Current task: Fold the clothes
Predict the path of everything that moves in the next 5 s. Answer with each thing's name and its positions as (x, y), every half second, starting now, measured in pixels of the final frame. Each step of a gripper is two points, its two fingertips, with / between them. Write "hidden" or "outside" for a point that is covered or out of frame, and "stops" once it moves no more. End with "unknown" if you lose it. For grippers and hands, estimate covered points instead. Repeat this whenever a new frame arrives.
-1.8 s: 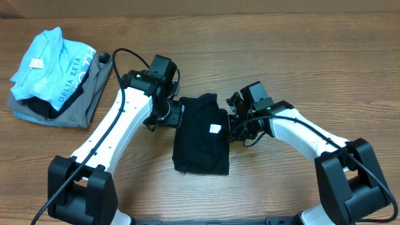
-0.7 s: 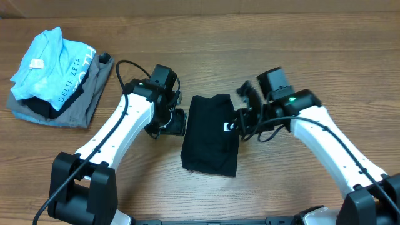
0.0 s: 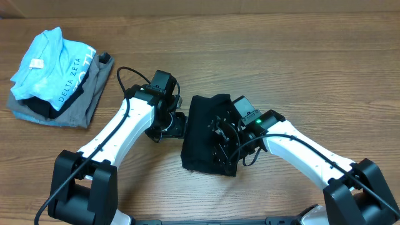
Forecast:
folded black garment with white tag: (211, 136) (211, 136) (211, 136) (215, 136) (221, 136) stops
robot's left gripper: (167, 135)/(185, 135) (167, 134)/(185, 134) (167, 134)/(186, 133) (167, 133)/(187, 132) (172, 128)/(190, 128) (208, 118)/(214, 120) (212, 129)/(216, 131) (211, 129)/(216, 131) (211, 126)/(219, 129) (201, 119)/(212, 123) (190, 116)/(204, 120)
robot's right gripper: (213, 163)/(222, 159) (216, 155)/(224, 150) (219, 162)/(224, 159) (228, 154)/(229, 154) (244, 149)/(244, 149) (248, 143)/(258, 144) (225, 156)/(234, 159) (251, 159)/(251, 159) (232, 155)/(244, 159) (248, 157)/(248, 157) (238, 144)/(249, 149)

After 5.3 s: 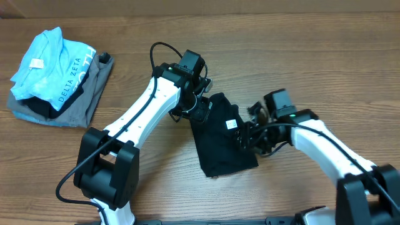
folded black garment with white tag: (224, 137) (231, 141) (237, 143) (238, 143) (240, 139) (242, 132) (242, 131) (243, 131) (245, 130) stops
robot's left gripper: (190, 115)/(207, 119) (198, 115)/(216, 120) (209, 124)/(219, 127) (211, 128)/(217, 130) stops
robot's right gripper: (230, 144)/(241, 148) (256, 159)/(256, 159) (265, 146)/(270, 149) (267, 149)/(274, 155) (261, 150)/(261, 150) (269, 122)/(270, 124) (280, 138)/(283, 141) (268, 138)/(268, 138) (280, 142)/(280, 142) (285, 147)/(291, 153) (282, 134)/(286, 138)

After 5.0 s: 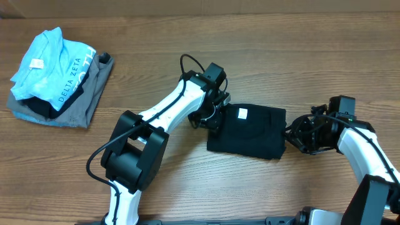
folded black garment with white tag: (247, 131) (247, 131) (247, 131) (248, 129) (250, 127) (252, 124) (255, 121) (258, 119) (258, 119) (259, 119) (266, 121)
robot's left gripper: (211, 128)/(219, 130) (218, 107)/(234, 113) (225, 98)/(240, 106) (238, 110)/(243, 115) (238, 111)/(238, 111) (250, 94)/(250, 94) (255, 101)/(255, 101) (265, 88)/(267, 90) (252, 96)/(259, 102) (205, 99)/(215, 102) (214, 106)/(225, 108)
robot's right gripper: (282, 134)/(286, 138) (294, 144)/(294, 144) (293, 143)/(295, 145) (293, 143)/(294, 145) (293, 143)/(295, 145) (294, 143)/(296, 145) (293, 127)/(295, 129) (279, 113)/(282, 116) (278, 102)/(286, 105) (273, 134)/(273, 134) (269, 117)/(274, 121)

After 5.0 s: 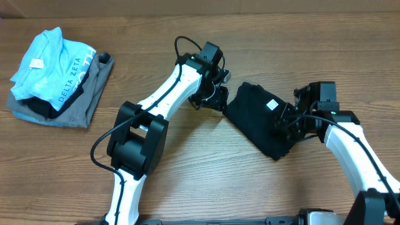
folded black garment with white tag: (266, 121) (266, 121) (266, 121) (276, 119) (276, 120) (278, 121) (279, 121) stops
robot's left gripper: (213, 105)/(225, 108) (217, 109)/(227, 111) (218, 109)/(228, 111) (219, 109)/(229, 111) (230, 103)/(239, 105) (238, 120)/(246, 123) (236, 117)/(243, 120) (236, 118)/(241, 120) (226, 113)/(232, 115) (264, 121)/(265, 121) (218, 96)/(220, 96)
robot's right gripper: (270, 120)/(275, 123) (249, 111)/(254, 113) (245, 115)/(245, 115) (260, 115)/(263, 117) (261, 94)/(268, 98) (257, 90)/(262, 92) (253, 92)/(256, 94) (272, 89)/(272, 89) (286, 84)/(289, 89) (317, 106)/(321, 115) (300, 125)/(307, 133)

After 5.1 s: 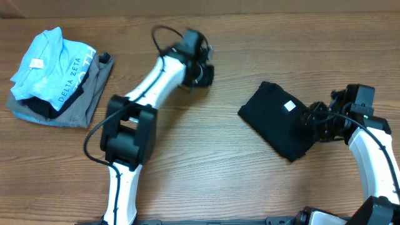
folded black garment with white tag: (283, 121) (281, 121) (281, 121) (281, 122) (288, 114) (287, 116) (286, 118) (255, 110) (177, 86) (100, 62) (53, 52)
robot's left gripper: (209, 82)/(212, 82) (210, 94)/(217, 93) (213, 87)/(229, 90) (220, 93)/(236, 96) (231, 93)/(249, 97) (249, 99)/(264, 101) (266, 114)/(272, 115) (240, 108)/(241, 108) (140, 27)/(141, 27) (53, 36)/(54, 35) (34, 70)/(42, 61)
robot's right gripper: (300, 115)/(308, 123) (303, 119)/(310, 126) (303, 117)/(309, 124) (295, 140)/(299, 145) (309, 127)/(312, 131) (309, 127)/(312, 131) (309, 128)/(312, 132) (307, 136)/(310, 140) (309, 118)/(312, 123) (306, 122)/(309, 126) (306, 123)/(309, 127)

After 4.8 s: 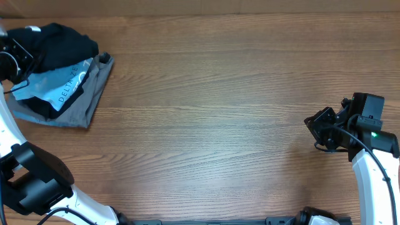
folded black garment with white tag: (54, 47) (51, 59) (49, 64) stops
robot's left gripper: (42, 56)/(43, 55) (10, 94)/(24, 75) outside (47, 77)/(53, 73) (41, 74)/(53, 64) (51, 73)/(94, 73) (48, 111)/(99, 112) stops
robot's right gripper: (306, 122)/(309, 126) (305, 125)/(308, 130) (305, 124)/(309, 130) (305, 125)/(309, 130) (303, 126)/(309, 133) (303, 98)/(323, 100) (291, 107)/(316, 107) (285, 108)/(312, 107) (283, 142)/(321, 119) (269, 149)/(300, 133) (264, 143)/(294, 127)

